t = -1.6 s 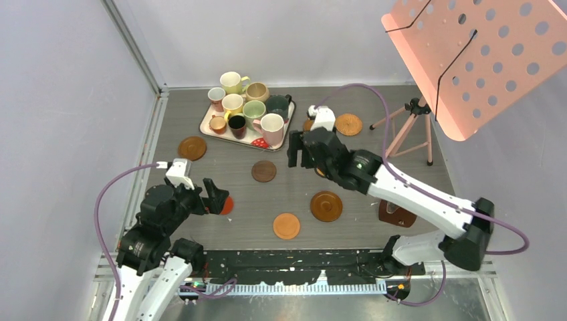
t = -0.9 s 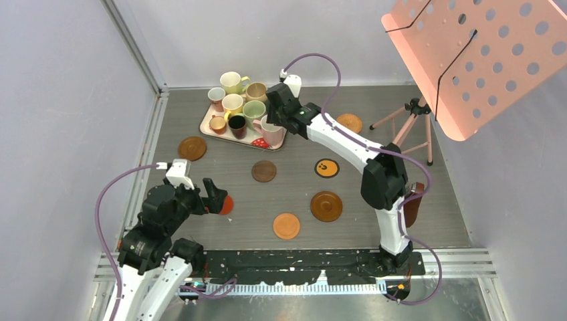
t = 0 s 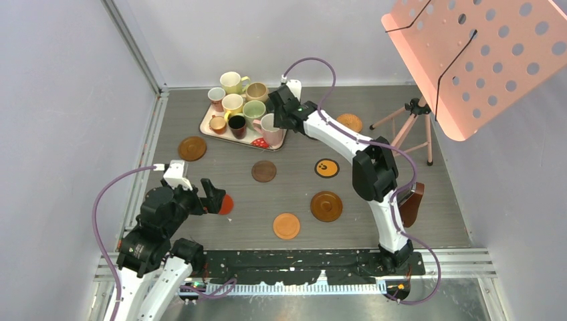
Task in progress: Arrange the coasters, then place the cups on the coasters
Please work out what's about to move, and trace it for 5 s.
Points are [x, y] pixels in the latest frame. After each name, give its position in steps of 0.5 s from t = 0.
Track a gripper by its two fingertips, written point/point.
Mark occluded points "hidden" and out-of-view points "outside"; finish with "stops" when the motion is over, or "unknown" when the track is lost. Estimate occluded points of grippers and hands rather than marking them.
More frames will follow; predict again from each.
brown wooden coaster: [316, 128] hidden [316, 128] [317, 131] [308, 150] [300, 167] [294, 183] [286, 191] [283, 196] stops
robot's left gripper: [198, 189]/[224, 190] [197, 188]/[224, 189] [197, 189]/[223, 189] [197, 189]/[224, 189] [197, 190]/[224, 190] [197, 191]/[223, 190] [197, 191]/[223, 190] [198, 192]/[224, 191] [199, 195]/[225, 190] [214, 203]/[234, 195] [219, 209]/[238, 200]
robot's right gripper: [279, 122]/[289, 122] [306, 134]/[318, 133] [309, 127]/[319, 127] [308, 131]/[317, 131] [300, 153]/[309, 152] [289, 170]/[297, 168] [287, 187]/[295, 184] [281, 194]/[289, 191] [273, 200]/[280, 197] [275, 197]/[283, 193] [264, 171]/[276, 167]

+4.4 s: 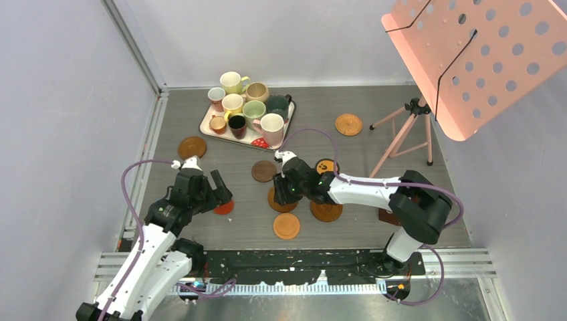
brown wooden coaster: [283, 198] [283, 198] [283, 198] [280, 198] [273, 198] [266, 199] [264, 199] stops
robot's left gripper: [209, 202]/[230, 194] [221, 207]/[240, 199] [216, 209]/[236, 200] [218, 205]/[238, 196] [220, 206]/[239, 197] [220, 206]/[239, 198] [227, 207]/[245, 200] [239, 206]/[254, 201] [245, 200]/[259, 196] [264, 202]/[277, 199] [269, 200]/[281, 196]
robot's right gripper: [275, 199]/[283, 196] [267, 177]/[278, 172] [277, 182]/[293, 176] [287, 201]/[303, 194] [280, 202]/[294, 197] [268, 206]/[281, 200] [276, 206]/[292, 199] [306, 186]/[323, 182] [317, 169]/[338, 167] [318, 176]/[338, 173] [318, 183]/[337, 180]

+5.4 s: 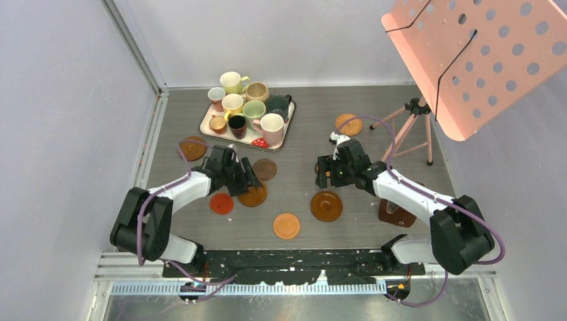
brown wooden coaster: [252, 192] [233, 178] [231, 176] [231, 176] [232, 176] [232, 175] [232, 174] [231, 175] stops
robot's left gripper: [247, 191]/[260, 184] [230, 175]/[241, 168] [221, 163]/[232, 155] [220, 173]/[230, 165] [230, 190]/[236, 182] [215, 180]/[220, 174] [229, 177]/[234, 172] [219, 179]/[225, 173] [224, 171]/[229, 166] [227, 175]/[231, 170] [215, 177]/[220, 172]

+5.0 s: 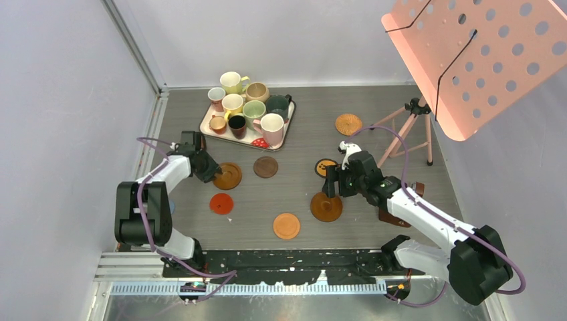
red coaster: [221, 204] [221, 204] [221, 204] [221, 204] [221, 204] [221, 204] [221, 204] [217, 203] [205, 200] stops
robot's left gripper: [215, 177]/[219, 172] [203, 176]/[207, 171] [189, 150]/[194, 141] [220, 179]/[228, 171] [232, 201]/[241, 194] [220, 201]/[230, 194] [229, 204]/[240, 197] [236, 206]/[246, 200] [217, 202]/[227, 194] [222, 184]/[232, 177] [207, 182]/[215, 174]

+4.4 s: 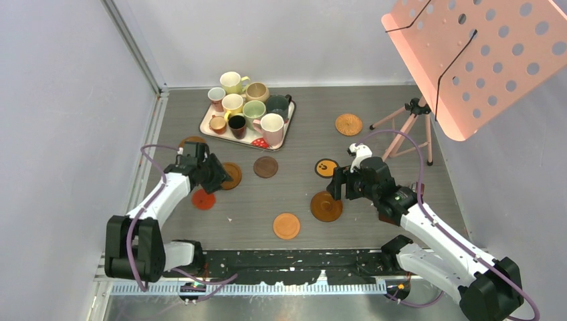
robot's left gripper: [222, 187]/[231, 179] [211, 182]/[219, 174] [191, 180]/[200, 170] [175, 153]/[181, 143] [172, 145]/[178, 135] [182, 150]/[188, 140] [210, 164]/[218, 155] [215, 179]/[222, 169] [208, 172]/[212, 167] [199, 174]/[203, 169] [217, 176]/[217, 176]

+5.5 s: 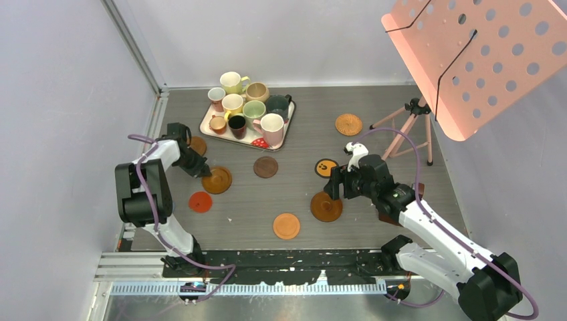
brown wooden coaster: [217, 180] [209, 176] [205, 176] [203, 176] stops
robot's left gripper: [209, 174]/[209, 174] [200, 173]/[200, 173] [190, 174]/[191, 173] [189, 173]/[189, 173] [202, 170]/[203, 170] [224, 169]/[224, 169] [218, 171]/[218, 171] [215, 173]/[215, 172] [213, 172]/[214, 171] [191, 166]/[191, 166] [198, 176]/[198, 175]
robot's right gripper: [325, 189]/[343, 183] [326, 187]/[344, 182] [326, 186]/[345, 181] [327, 186]/[346, 180] [328, 187]/[347, 181] [329, 185]/[348, 180] [330, 185]/[349, 179] [332, 185]/[351, 179] [335, 186]/[354, 180] stops

